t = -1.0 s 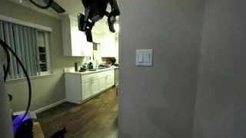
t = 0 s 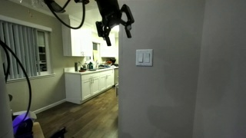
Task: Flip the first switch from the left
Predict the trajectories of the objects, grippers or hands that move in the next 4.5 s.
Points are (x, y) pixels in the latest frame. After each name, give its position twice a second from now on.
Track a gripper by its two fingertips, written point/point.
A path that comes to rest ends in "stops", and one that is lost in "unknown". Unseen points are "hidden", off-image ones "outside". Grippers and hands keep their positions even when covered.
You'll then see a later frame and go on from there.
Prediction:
black robot gripper: (110, 46)/(129, 38) (120, 52)/(134, 47) (130, 58)/(138, 57) (136, 63)/(137, 62) (138, 62)/(139, 62) (139, 64)/(140, 63) (141, 66)/(142, 65) (143, 67)/(144, 67) (143, 69)/(145, 69) (142, 69)/(143, 68)

